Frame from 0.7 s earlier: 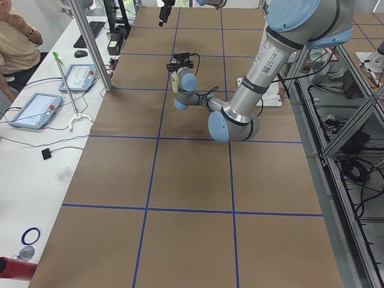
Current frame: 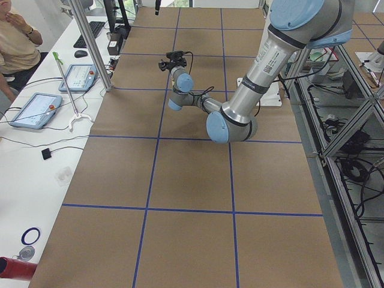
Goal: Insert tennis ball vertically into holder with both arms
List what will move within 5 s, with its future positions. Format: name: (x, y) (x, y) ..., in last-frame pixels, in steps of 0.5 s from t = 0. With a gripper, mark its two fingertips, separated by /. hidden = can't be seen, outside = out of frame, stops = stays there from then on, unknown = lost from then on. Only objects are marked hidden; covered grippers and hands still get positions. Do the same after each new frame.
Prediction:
robot's left gripper: (160, 62)/(175, 59) (144, 76)/(159, 73) (124, 95)/(140, 91) (105, 112)/(123, 107) (92, 144)/(112, 139) (95, 177)/(116, 169) (124, 189)/(138, 172) (152, 214)/(159, 194) (157, 221)/(163, 200) (158, 216)/(164, 195) (164, 215)/(170, 194)
robot's right gripper: (159, 14)/(160, 7) (168, 1)/outside (178, 1)/outside (179, 2)/outside stops

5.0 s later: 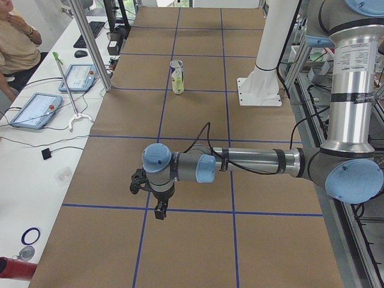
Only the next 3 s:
robot's left gripper: (164, 215)/(170, 194) (164, 214)/(170, 193) (165, 215)/(171, 194) (166, 216)/(172, 195) (169, 218)/(175, 197) stops
robot's right gripper: (180, 4)/outside (181, 5)/(180, 0) (182, 6)/(182, 1) (184, 7)/(184, 2) (189, 10)/(189, 5) stops

